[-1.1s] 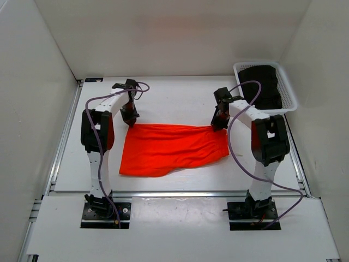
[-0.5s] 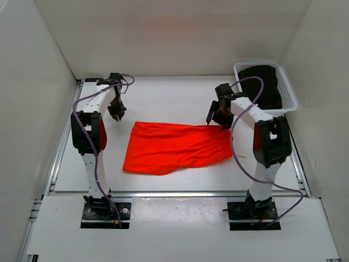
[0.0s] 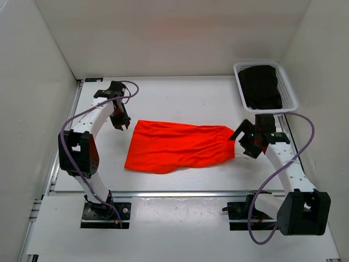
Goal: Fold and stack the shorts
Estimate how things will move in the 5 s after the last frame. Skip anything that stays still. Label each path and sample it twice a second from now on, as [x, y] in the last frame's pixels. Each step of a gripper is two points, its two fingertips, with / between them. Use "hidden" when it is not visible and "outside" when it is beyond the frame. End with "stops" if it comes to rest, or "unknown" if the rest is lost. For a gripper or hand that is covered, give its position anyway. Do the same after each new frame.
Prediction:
orange shorts: [178, 146] [178, 146] [181, 146] [183, 144] [176, 144] [166, 149] [159, 148] [159, 148] [159, 148] [158, 146] [160, 144]
robot's left gripper: [123, 129]/[127, 128] [126, 130]/[129, 128] [125, 131]/[129, 130] [127, 143]/[128, 143] [138, 148]/[138, 148] [140, 147]/[140, 147] [128, 147]/[134, 144] [122, 134]/[131, 130] [142, 144]/[145, 143] [142, 139]/[145, 138] [145, 136]/[149, 136]
robot's right gripper: [230, 139]/[244, 151] [225, 147]/[233, 161] [230, 147]/[231, 149] [236, 128]/[237, 129] [203, 118]/[204, 118] [170, 132]/[171, 132] [147, 141]/[157, 137] [160, 138]/[175, 134] [185, 142]/[200, 143] [177, 146]/[192, 147] [184, 145]/[184, 145]

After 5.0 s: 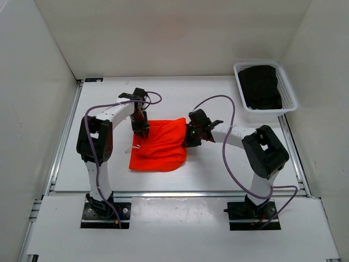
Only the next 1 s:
orange shorts: [159, 145] [177, 137] [177, 137]
robot's left gripper: [144, 137]/[148, 137] [161, 123]/[169, 122] [134, 114]/[147, 111]
robot's right gripper: [183, 146]/[183, 146] [194, 134]/[210, 138] [224, 118]/[243, 124]

